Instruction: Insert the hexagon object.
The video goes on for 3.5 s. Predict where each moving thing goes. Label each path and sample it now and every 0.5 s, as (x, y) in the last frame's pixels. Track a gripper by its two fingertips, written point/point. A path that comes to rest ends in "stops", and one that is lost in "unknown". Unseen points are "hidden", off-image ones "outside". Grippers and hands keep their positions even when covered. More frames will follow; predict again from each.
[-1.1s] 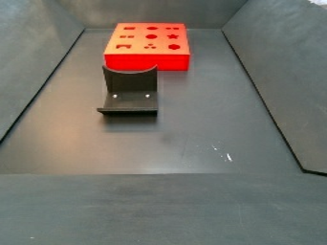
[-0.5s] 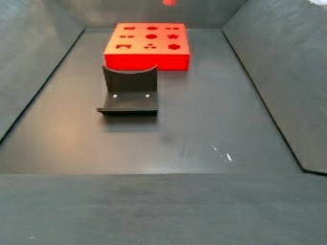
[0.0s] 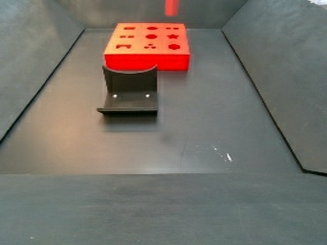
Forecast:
red hexagonal peg: (172, 4) (171, 11) (171, 19) (172, 22) (174, 23) (176, 25) (176, 26) (177, 28)
robot gripper: outside outside outside (165, 0)/(180, 1) (167, 1)/(183, 3) (169, 4)/(184, 5) (169, 9)/(185, 11) (170, 17)/(185, 18)

